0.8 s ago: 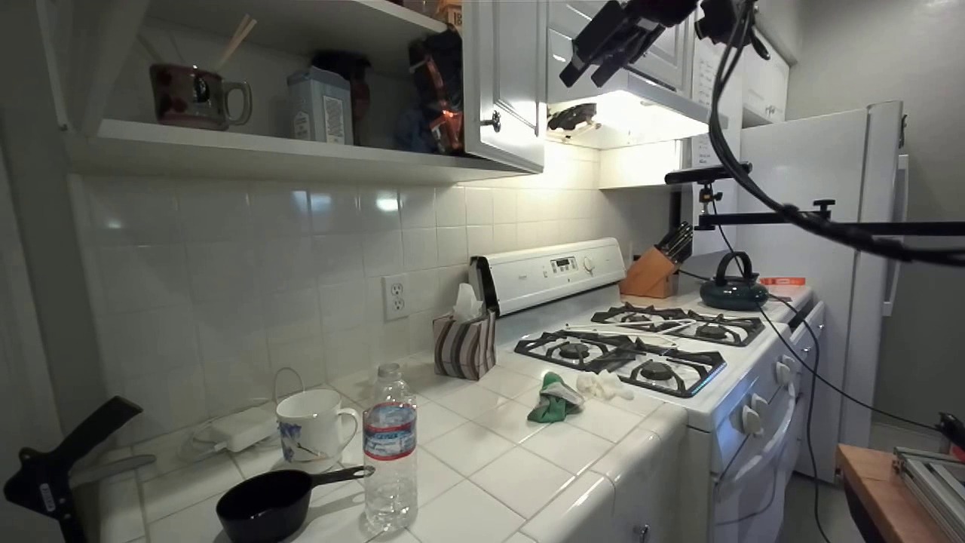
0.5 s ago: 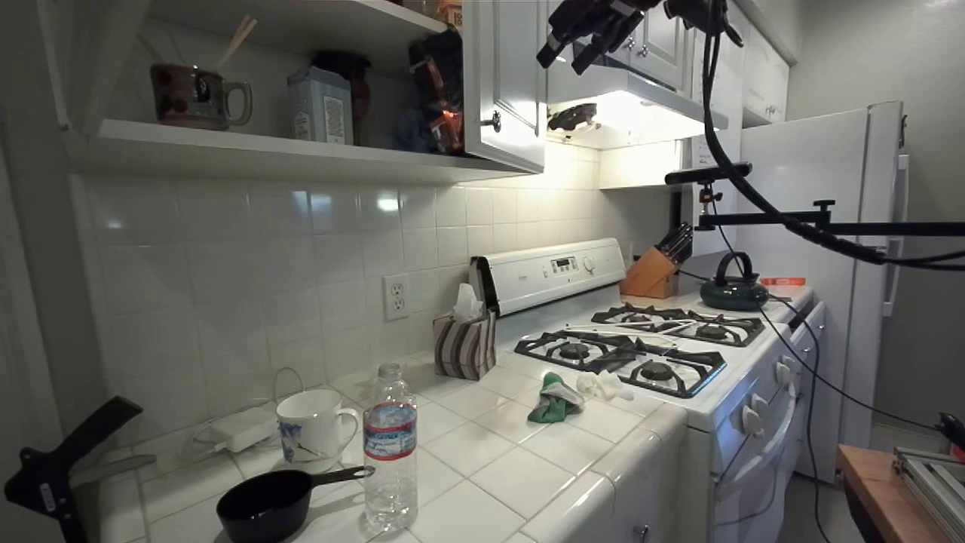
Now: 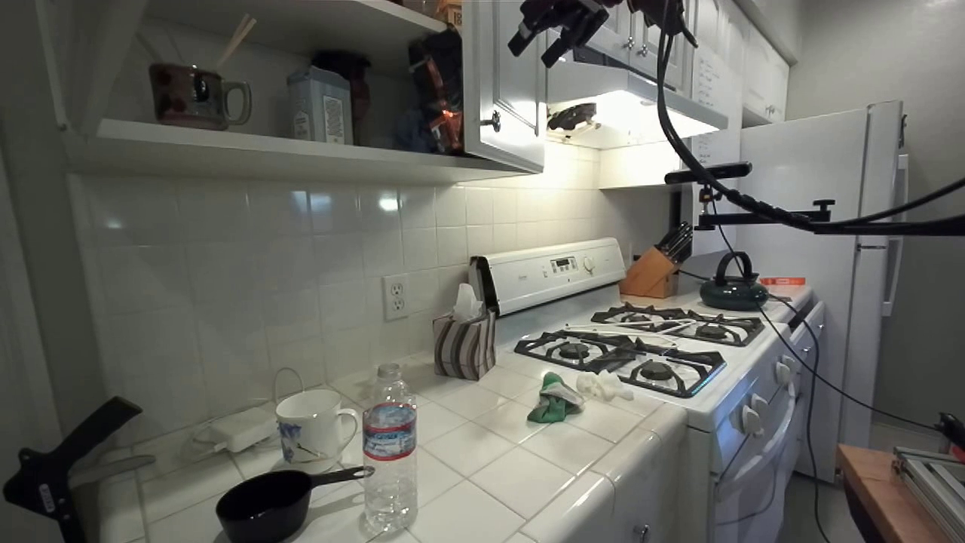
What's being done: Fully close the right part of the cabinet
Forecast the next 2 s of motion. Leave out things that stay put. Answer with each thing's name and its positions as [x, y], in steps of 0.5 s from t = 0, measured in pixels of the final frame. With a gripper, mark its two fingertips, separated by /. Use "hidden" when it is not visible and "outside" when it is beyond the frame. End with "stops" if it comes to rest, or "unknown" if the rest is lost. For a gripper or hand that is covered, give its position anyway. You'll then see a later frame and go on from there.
white cabinet door with silver knob: [505, 78] [499, 79] [491, 80] [471, 83] [467, 83]
gripper: [547, 65]/[516, 55] [526, 64]/[495, 51] [512, 57]/[476, 41] [522, 72]/[487, 63] [576, 107]/[555, 110]

